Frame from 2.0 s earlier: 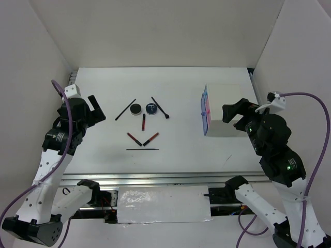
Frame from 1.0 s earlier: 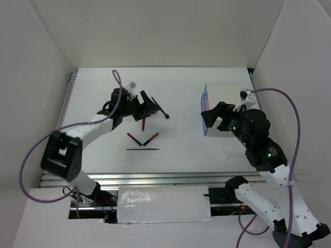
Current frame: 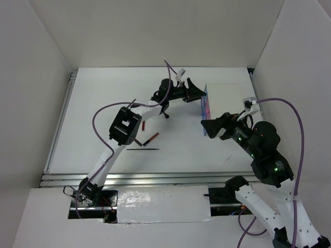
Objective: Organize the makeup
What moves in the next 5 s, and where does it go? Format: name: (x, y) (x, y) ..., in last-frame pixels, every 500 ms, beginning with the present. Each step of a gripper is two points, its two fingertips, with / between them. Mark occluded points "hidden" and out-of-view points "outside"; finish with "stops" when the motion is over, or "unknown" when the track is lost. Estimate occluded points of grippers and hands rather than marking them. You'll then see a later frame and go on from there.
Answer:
small blue drawer: (217, 94) (217, 94) (217, 94) (217, 94) (217, 94) (214, 94) (209, 93) (199, 92) (194, 91) stops
robot's left gripper: (200, 97)/(205, 93) (199, 97)/(203, 93) (202, 91)/(206, 88) (203, 94)/(206, 92) (204, 93)/(205, 92) (200, 93)/(201, 92) (194, 93)/(196, 92) (184, 92)/(186, 90) (180, 91)/(181, 89) (177, 90)/(179, 88) (169, 87)/(175, 81)

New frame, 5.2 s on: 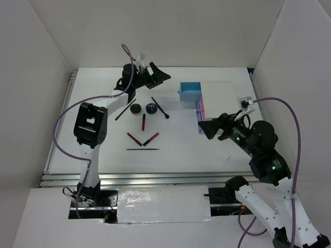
red lip gloss tube: (143, 122) (143, 122) (143, 122) (143, 122) hidden hidden hidden hidden hidden hidden (197, 91)
robot's left gripper: (162, 82)/(170, 76) (132, 95)/(148, 91) (134, 119)/(148, 119) (138, 123)/(147, 123) (141, 123)/(144, 123) (142, 111)/(146, 111) (182, 75)/(184, 77) (192, 78)/(194, 81) (192, 78)/(194, 81) (181, 77)/(193, 90) (135, 78)/(155, 76)
robot's right gripper: (198, 120)/(212, 118) (204, 114)/(220, 114) (208, 113)/(225, 114) (208, 113)/(225, 114) (208, 113)/(225, 114) (208, 113)/(225, 113) (208, 110)/(225, 111) (205, 111)/(222, 111) (203, 111)/(220, 111) stops

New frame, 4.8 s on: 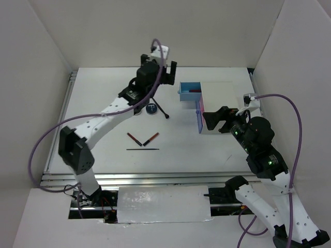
red lip gloss tube: (134, 139) (134, 139) (134, 139) (134, 139) (133, 140) (132, 138) (131, 121) (160, 76) (193, 61) hidden hidden
robot's left gripper: (154, 66)/(173, 70) (118, 123)/(133, 115) (123, 132)/(135, 122) (126, 138)/(135, 128) (127, 137)/(130, 134) (126, 136)/(128, 134) (122, 115)/(125, 113) (154, 65)/(157, 64) (198, 60)/(200, 63) (203, 82)/(204, 85) (198, 81)/(200, 84)

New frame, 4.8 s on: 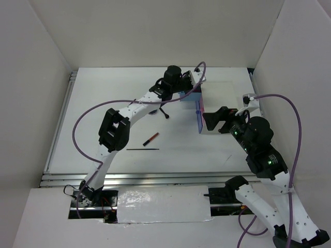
orange-red lip gloss tube: (151, 139) (151, 139) (151, 139) (151, 139) (151, 139) (151, 139) (148, 135) (154, 116) (179, 87) (193, 75) (191, 79)
robot's left gripper: (199, 82)/(201, 86) (193, 81)/(199, 94) (171, 56)/(187, 69) (146, 100)/(161, 110) (149, 124)/(161, 131) (147, 131)/(157, 136) (148, 131)/(152, 133) (152, 121)/(154, 122) (183, 66)/(186, 68) (199, 72)/(201, 75) (195, 72)/(196, 75)
robot's right gripper: (203, 112)/(220, 112) (202, 112)/(219, 112) (202, 112)/(219, 112) (200, 113)/(217, 112) stops

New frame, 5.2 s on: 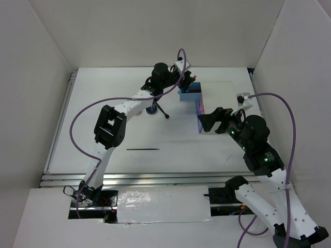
small blue drawer: (192, 91) (192, 91) (192, 91) (193, 91) (201, 91) (207, 91) (211, 91) stops
red lip gloss tube: (191, 92) (191, 92) (191, 92) (192, 91) (199, 91) hidden hidden hidden hidden hidden hidden
orange-red lip gloss tube: (189, 82) (194, 91) (194, 91) (195, 91) hidden hidden hidden hidden hidden hidden hidden
robot's left gripper: (191, 73)/(196, 80) (179, 69)/(181, 71) (169, 78)/(169, 78) (180, 84)/(180, 84) (189, 86)/(189, 86) (195, 88)/(195, 88) (200, 89)/(200, 89) (198, 94)/(199, 94) (181, 99)/(186, 97) (196, 109)/(201, 107) (196, 111)/(200, 109)

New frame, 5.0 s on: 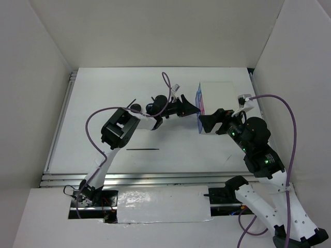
pink drawer: (214, 110) (214, 110) (214, 110) (215, 110) (213, 110) (203, 110) (197, 110) stops
robot's left gripper: (196, 112)/(200, 109) (199, 108)/(202, 107) (201, 110)/(203, 108) (202, 109)/(203, 108) (199, 109)/(200, 108) (190, 108)/(191, 107) (183, 108)/(184, 107) (178, 107)/(182, 104) (155, 99)/(168, 95) (128, 102)/(143, 99) (124, 106)/(140, 103)

